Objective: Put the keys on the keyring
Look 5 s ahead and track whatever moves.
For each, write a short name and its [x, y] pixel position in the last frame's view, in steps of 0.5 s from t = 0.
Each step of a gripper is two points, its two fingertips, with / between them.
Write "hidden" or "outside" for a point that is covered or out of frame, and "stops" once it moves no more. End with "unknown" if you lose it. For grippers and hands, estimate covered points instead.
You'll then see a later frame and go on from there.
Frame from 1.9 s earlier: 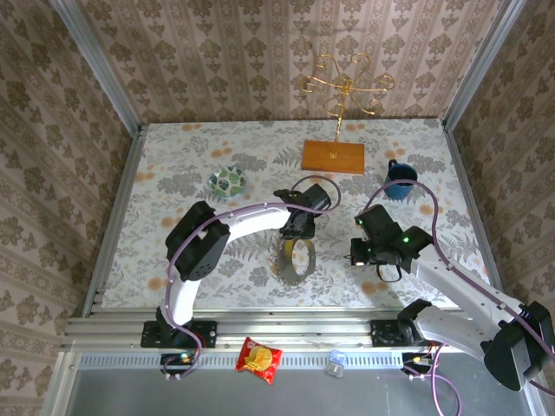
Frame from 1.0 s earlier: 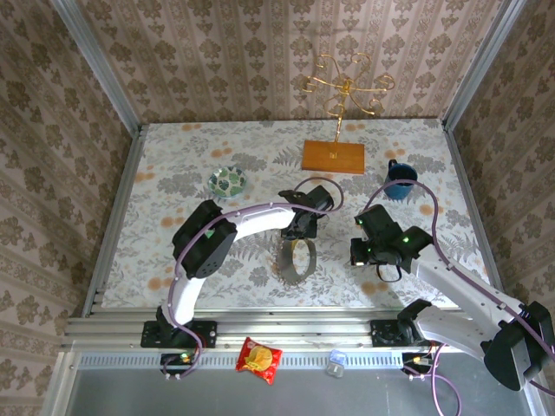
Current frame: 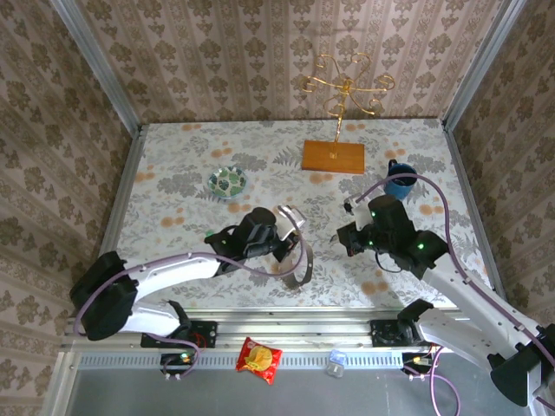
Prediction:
metal keyring plate with small rings: [297, 261] [301, 254] stops
black-headed key: [337, 237] [321, 237] [311, 235] [307, 233] [304, 233] [304, 233] [304, 234] [304, 236] [307, 236] stops
robot's right gripper: [338, 231]/[339, 231] [320, 235]/[320, 234] [310, 235]/[311, 235] [308, 232]/[308, 232] [306, 232]/[307, 231] [305, 232]/[305, 232] [304, 234]/[304, 233] [303, 242]/[306, 237] [315, 235]/[320, 227] [308, 237]/[311, 230] [306, 236]/[307, 233]

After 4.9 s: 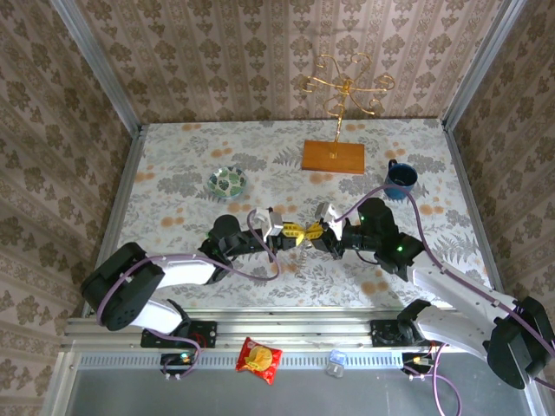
metal keyring plate with small rings: [303, 251] [301, 253] [299, 259] [300, 256] [301, 255] [302, 256] [302, 257] [301, 258] [300, 258] [302, 264] [304, 268]
black-headed key: [309, 237] [309, 240] [309, 246] [307, 245] [306, 245] [306, 245] [306, 245] [305, 245] [305, 245] [300, 249] [297, 250]
robot's left gripper: [305, 233]/[305, 233] [305, 235]/[305, 235] [305, 241]/[305, 241] [303, 241]/[303, 242] [302, 240]/[302, 240] [303, 241]/[303, 241] [302, 240]/[302, 241] [302, 241]/[302, 241] [300, 239]/[301, 244] [299, 240]/[299, 242] [260, 225]/[269, 230]
robot's right gripper: [306, 237]/[307, 233] [307, 238]/[307, 238] [307, 243]/[307, 243] [304, 246]/[306, 238] [309, 241]/[312, 233] [305, 242]/[306, 237] [302, 242]/[303, 237] [302, 242]/[302, 241] [304, 243]/[304, 243] [305, 238]/[307, 233] [314, 232]/[322, 230]

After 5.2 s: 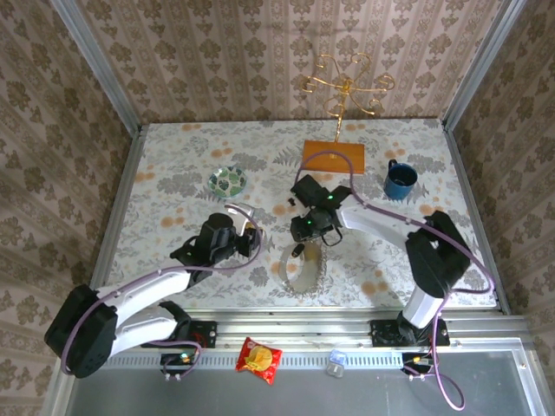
metal keyring plate with small rings: [304, 268] [304, 268] [304, 268] [301, 265] [296, 260] [291, 255] [285, 259] [284, 257] stops
black-headed key: [297, 250] [297, 250] [297, 250] [296, 249] [293, 246] [291, 242] stops
robot's left gripper: [251, 225]/[260, 229] [246, 223]/[255, 227] [246, 224]/[255, 227] [245, 224]/[254, 228] [242, 214]/[250, 220] [265, 225]/[267, 230] [278, 231]/[279, 236] [281, 234]/[281, 240] [281, 236]/[281, 239] stops
robot's right gripper: [298, 235]/[306, 233] [295, 234]/[302, 230] [299, 238]/[303, 236] [301, 238]/[301, 237] [295, 228]/[296, 227] [287, 231]/[287, 231] [284, 234]/[284, 233] [281, 236]/[281, 235] [281, 235]/[281, 235] [279, 235]/[279, 234] [286, 231]/[289, 221]

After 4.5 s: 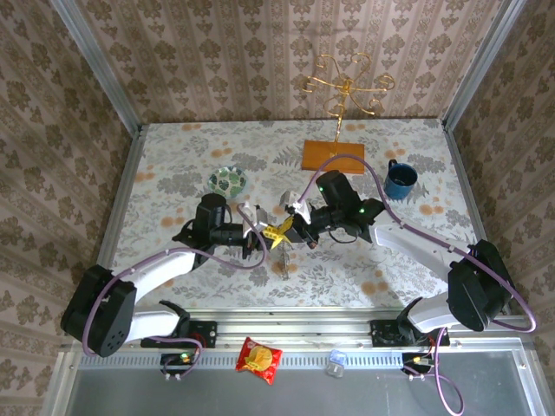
robot's right gripper: [279, 235]/[279, 234] [286, 231]/[289, 221] [289, 241]/[290, 232] [285, 240]/[285, 237] [286, 239]/[286, 239] [286, 243]/[286, 243] [290, 246]/[290, 238] [291, 242]/[292, 237] [292, 240]/[293, 239] [293, 246]/[295, 239] [290, 242]/[291, 234]

